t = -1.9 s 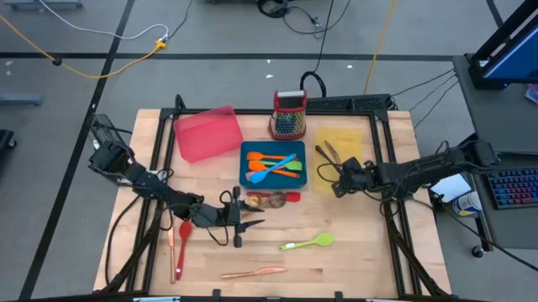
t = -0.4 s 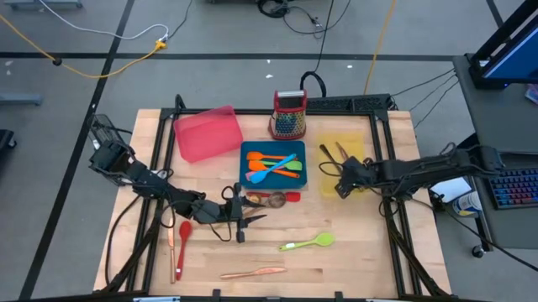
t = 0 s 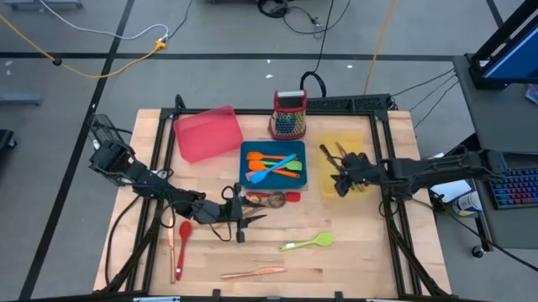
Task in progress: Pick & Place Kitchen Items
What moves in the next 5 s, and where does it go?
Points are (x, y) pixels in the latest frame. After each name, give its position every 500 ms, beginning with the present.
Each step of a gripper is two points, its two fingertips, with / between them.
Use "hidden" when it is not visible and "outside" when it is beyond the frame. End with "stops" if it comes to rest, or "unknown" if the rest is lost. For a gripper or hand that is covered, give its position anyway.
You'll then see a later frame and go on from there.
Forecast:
copper table knife: (253, 273) (253, 273) (253, 273) (253, 273) (253, 273) (253, 272) (253, 271) (255, 271) (260, 271) (259, 268) (265, 259)
robot's left gripper: (266, 206)/(267, 215) (264, 206)/(265, 215) (257, 231)/(257, 239) (254, 262)/(253, 271) (250, 272)/(250, 281) (244, 272)/(244, 280) (242, 268)/(243, 276) (243, 269)/(243, 271) (250, 268)/(251, 270) (255, 265)/(255, 268) (263, 259)/(264, 262)
robot's right gripper: (331, 176)/(337, 169) (318, 185)/(319, 175) (314, 211)/(312, 198) (311, 217)/(308, 204) (311, 217)/(308, 204) (310, 216)/(308, 203) (310, 216)/(308, 203) (308, 218)/(306, 205) (290, 245)/(286, 233) (289, 264)/(285, 252) (292, 266)/(288, 254)

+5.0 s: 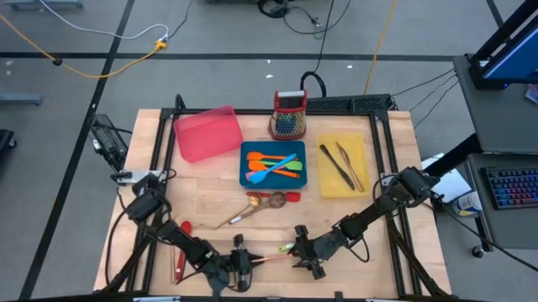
copper table knife: (265, 259) (269, 259) (273, 258) (276, 257) (278, 256) (279, 255) (280, 254) (280, 255) (280, 253) (280, 246) (286, 222)
robot's left gripper: (263, 259)/(264, 262) (265, 263)/(265, 266) (268, 260)/(268, 264) (272, 256)/(272, 259) (272, 256)/(272, 259) (272, 256)/(272, 259) (274, 253)/(274, 256) (274, 253)/(274, 256) (274, 251)/(274, 254) (274, 246)/(274, 249) (270, 238)/(271, 241)
robot's right gripper: (292, 266)/(288, 254) (291, 262)/(287, 250) (291, 260)/(288, 251) (291, 259)/(289, 251) (289, 259)/(288, 252) (289, 261)/(287, 253) (287, 257)/(286, 252) (286, 254)/(286, 253) (286, 255)/(286, 255) (289, 250)/(289, 250) (299, 224)/(299, 224)

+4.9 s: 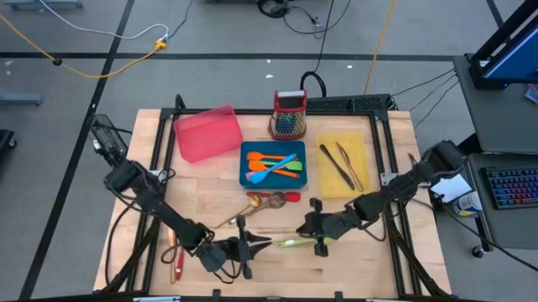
copper table knife: (282, 231) (303, 188) (331, 167) (341, 166) (338, 170) stops
robot's left gripper: (272, 239)/(272, 243) (264, 234)/(264, 237) (263, 234)/(263, 238) (263, 234)/(263, 238) (263, 233)/(263, 237) (259, 229)/(260, 232) (258, 217)/(260, 227) (237, 232)/(240, 240) (194, 252)/(200, 258) (167, 269)/(174, 273) (167, 260)/(175, 264)
robot's right gripper: (296, 232)/(296, 232) (315, 196)/(315, 196) (339, 169)/(339, 169) (349, 168)/(349, 168) (343, 169)/(344, 168) (337, 170)/(342, 166) (326, 165)/(332, 158) (322, 166)/(327, 158) stops

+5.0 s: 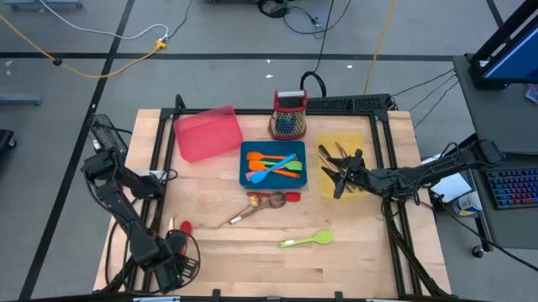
copper table knife: (171, 250) (171, 250) (171, 250) (171, 250) (171, 250) (178, 250) (181, 247) (184, 231) (188, 224) (195, 214) (199, 208)
red silicone spoon: (182, 248) (182, 248) (182, 248) (182, 248) (182, 248) (187, 248) (189, 248) (189, 248) (190, 248) (193, 247) (194, 246)
robot's left gripper: (167, 260)/(175, 264) (168, 244)/(176, 248) (165, 248)/(173, 252) (166, 260)/(174, 264) (169, 263)/(176, 266) (175, 267)/(179, 269) (177, 261)/(180, 262) (183, 244)/(185, 245) (186, 236)/(188, 237) (190, 226)/(191, 227) (196, 221)/(197, 221)
robot's right gripper: (322, 166)/(327, 159) (322, 167)/(326, 159) (321, 169)/(325, 161) (321, 169)/(325, 161) (321, 169)/(325, 161) (320, 171)/(324, 164) (320, 171)/(324, 163) (318, 181)/(320, 173) (312, 192)/(312, 183) (303, 199)/(302, 190) (278, 217)/(276, 206)

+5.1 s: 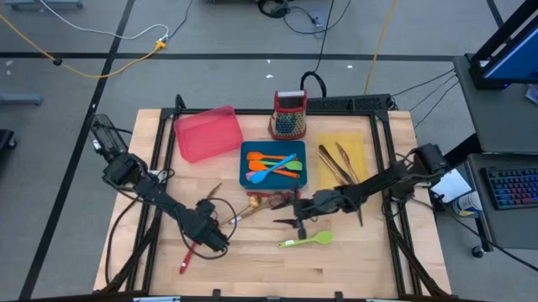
copper table knife: (199, 207) (202, 206) (205, 205) (207, 205) (208, 206) (207, 204) (207, 204) (210, 204) (216, 209) (219, 213) (220, 214)
robot's left gripper: (197, 221)/(197, 221) (198, 219)/(199, 220) (206, 203)/(212, 207) (202, 208)/(207, 210) (205, 208)/(209, 210) (206, 204)/(210, 206) (207, 203)/(209, 204) (211, 203)/(212, 204) (218, 207)/(218, 207) (217, 209)/(220, 211) (217, 209)/(223, 213)

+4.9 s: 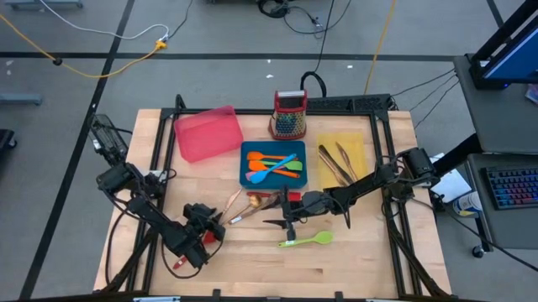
copper table knife: (220, 214) (219, 214) (219, 214) (214, 202) (214, 202) (213, 202) (213, 201) (213, 201) (214, 204) (214, 211) (221, 218)
robot's left gripper: (216, 208)/(222, 212) (218, 211)/(223, 215) (213, 209)/(217, 212) (209, 199)/(212, 202) (210, 200)/(214, 204) (210, 201)/(213, 205) (210, 202)/(214, 206) (209, 201)/(214, 207) (211, 202)/(212, 204) (214, 211)/(216, 213) (219, 220)/(220, 222)

